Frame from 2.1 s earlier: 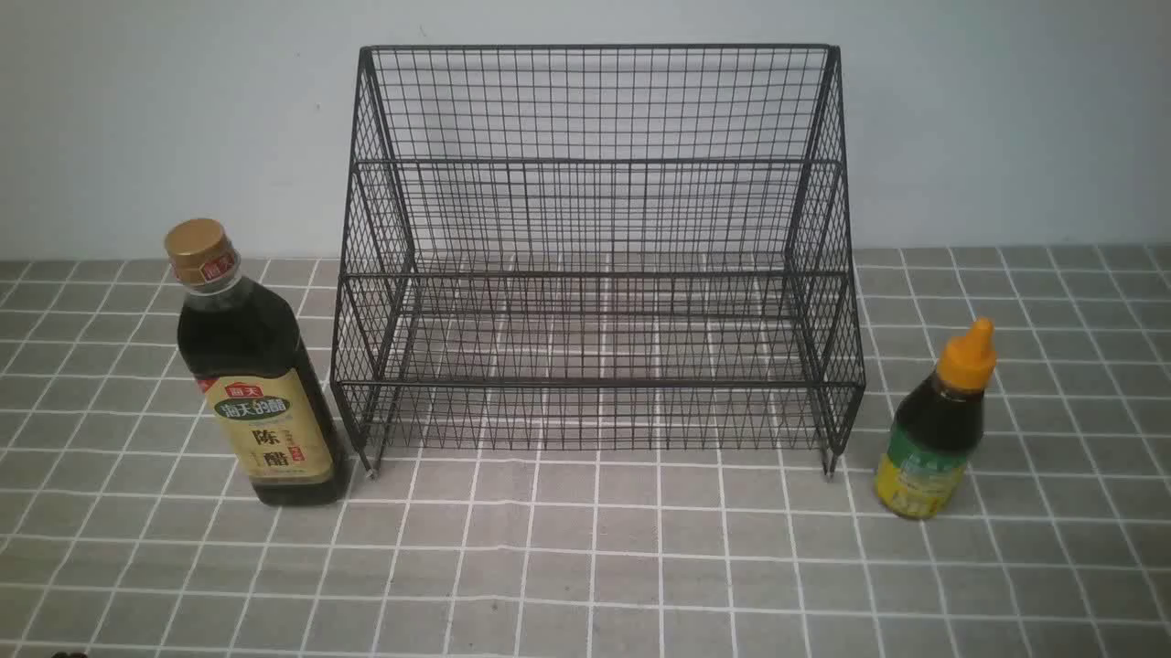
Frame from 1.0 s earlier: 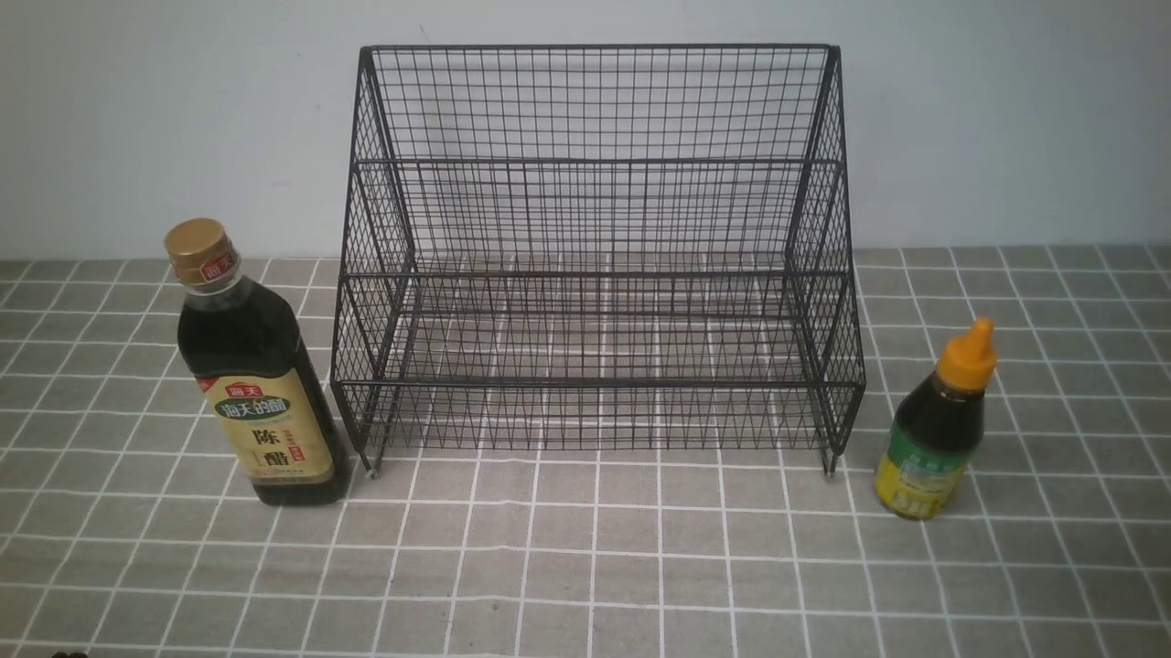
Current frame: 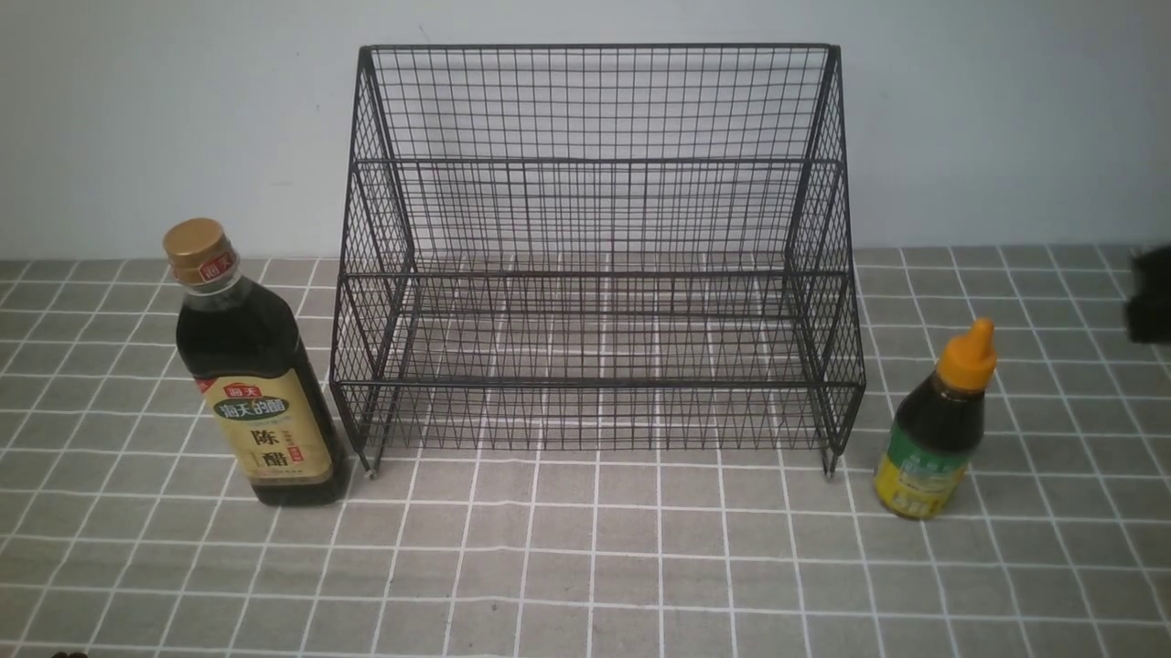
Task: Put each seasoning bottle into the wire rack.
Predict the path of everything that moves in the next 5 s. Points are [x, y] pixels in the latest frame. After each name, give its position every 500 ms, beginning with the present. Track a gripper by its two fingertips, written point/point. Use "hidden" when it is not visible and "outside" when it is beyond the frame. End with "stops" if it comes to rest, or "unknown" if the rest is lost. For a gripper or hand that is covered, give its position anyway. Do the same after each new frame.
small sauce bottle with orange cap: [935, 428] [935, 428] [965, 395] [955, 348] [854, 313] [778, 311] [750, 339] stops
robot's right gripper: [1140, 314]/[1151, 314] [956, 335]/[1039, 325] [938, 396]/[985, 390] [980, 146]/[1040, 133] [795, 200]/[845, 184] [746, 282]/[791, 269] [731, 291]/[785, 279] outside outside outside outside

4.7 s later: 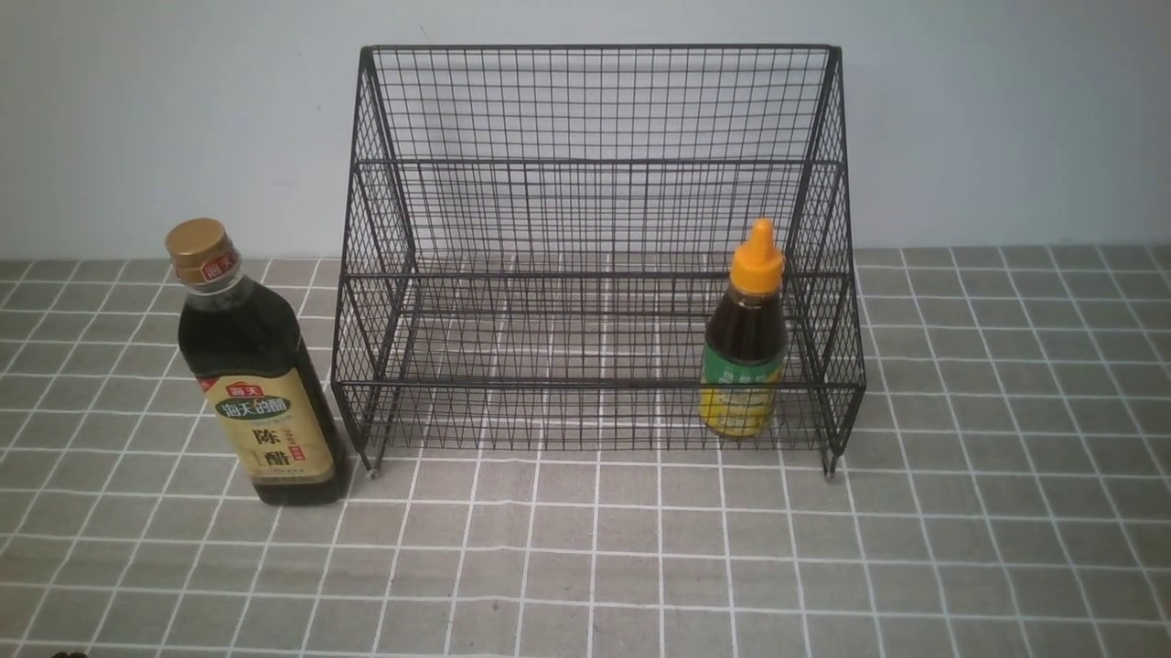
large vinegar bottle with gold cap: [258, 373] [258, 373] [258, 373] [258, 373] [258, 373] [258, 373] [258, 373] [258, 373] [211, 322] [203, 249] [351, 86]
robot's left gripper: outside outside outside outside outside outside outside [61, 164]/[171, 161] [169, 195]/[221, 192] outside outside

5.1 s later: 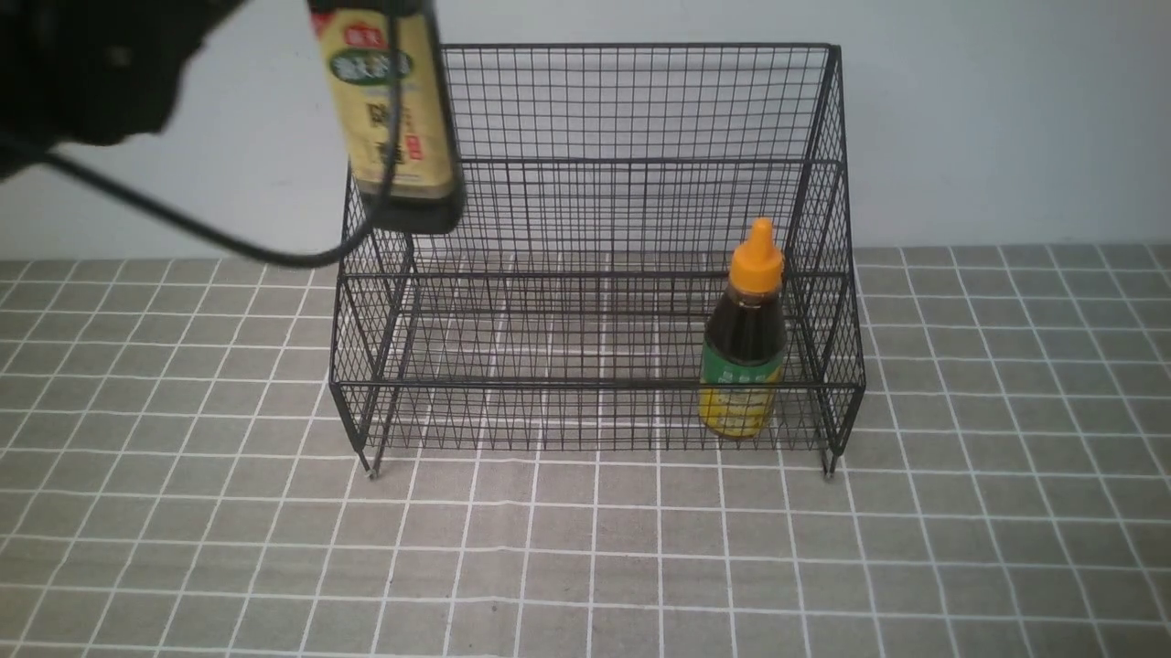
large vinegar bottle with gold cap: [381, 53] [434, 175] [439, 190] [443, 204] [448, 218] stops
robot's left gripper: outside outside [400, 16]/[448, 14] outside outside outside outside outside stops

